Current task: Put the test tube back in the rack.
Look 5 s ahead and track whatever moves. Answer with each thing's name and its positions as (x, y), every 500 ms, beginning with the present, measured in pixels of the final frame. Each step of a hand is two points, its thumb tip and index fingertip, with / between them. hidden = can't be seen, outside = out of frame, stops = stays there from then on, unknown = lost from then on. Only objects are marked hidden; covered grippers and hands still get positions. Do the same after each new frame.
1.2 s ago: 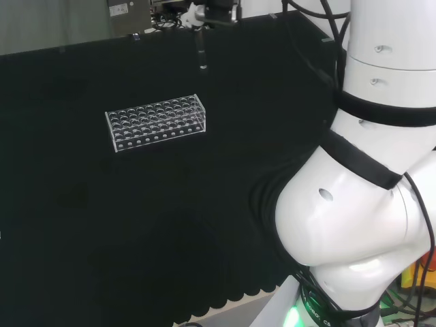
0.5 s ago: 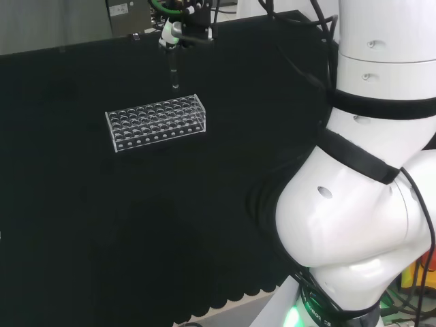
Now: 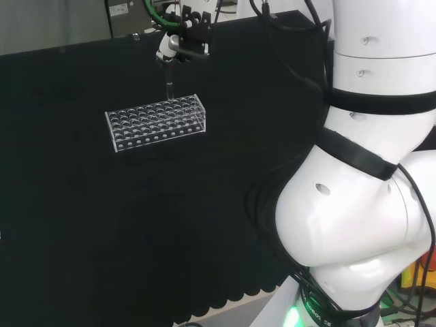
clear test tube: (169, 80) (172, 83) (175, 87) (176, 89) (176, 93) (176, 98) (176, 104) (176, 107) (175, 106) stops
five-fingered robot hand: (164, 63)/(173, 59) (168, 67)/(176, 63) (172, 71)/(180, 66) (172, 73)/(180, 69) (172, 77)/(180, 72) (172, 83)/(180, 78) (171, 89)/(180, 85) (170, 91)/(179, 87) (169, 89)/(179, 85) (168, 86)/(179, 82) (167, 84)/(179, 80)

